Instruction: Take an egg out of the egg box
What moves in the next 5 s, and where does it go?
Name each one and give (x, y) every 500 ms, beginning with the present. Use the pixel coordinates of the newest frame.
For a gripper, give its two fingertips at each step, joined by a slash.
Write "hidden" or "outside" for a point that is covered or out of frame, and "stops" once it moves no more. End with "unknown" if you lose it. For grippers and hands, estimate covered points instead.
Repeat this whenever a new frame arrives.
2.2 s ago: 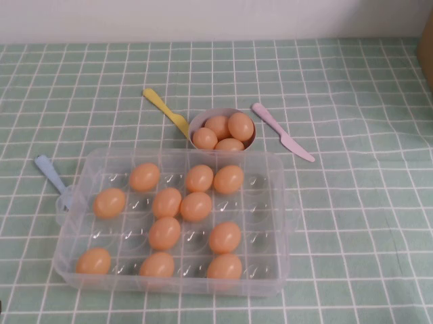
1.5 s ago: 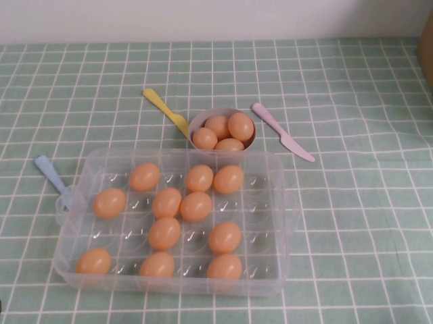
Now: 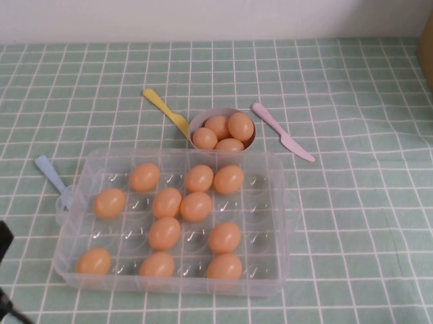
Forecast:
brown egg: (93, 263) (93, 263) (93, 263) (93, 263) (93, 263) (93, 263) (93, 264) (92, 265) (90, 266) (106, 246) (145, 194)
robot's left gripper: (2, 232)/(2, 232) (51, 226)/(51, 226) (89, 245)/(89, 245) (87, 241)/(90, 243) (86, 242)/(108, 254) (88, 249)/(108, 262) (87, 253)/(106, 268) (88, 251)/(107, 266) (89, 258)/(108, 272) (94, 245)/(111, 257) (151, 117)/(170, 126)

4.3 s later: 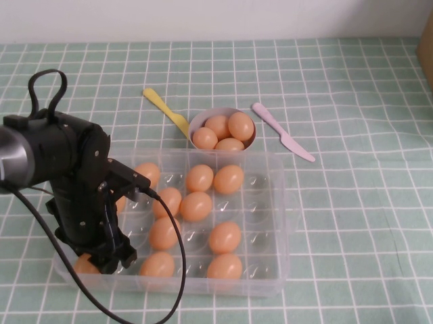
brown egg: (90, 266) (129, 215) (168, 164) (208, 113) stops
robot's left gripper: (90, 258)/(107, 271) (122, 181)/(141, 191) (198, 94)/(215, 102) (210, 101)/(225, 110) (210, 105)/(224, 115) (209, 105)/(224, 115) (207, 103)/(226, 116) (199, 75)/(219, 86) (163, 109)/(163, 109) (106, 177)/(106, 177) (74, 181)/(74, 181)

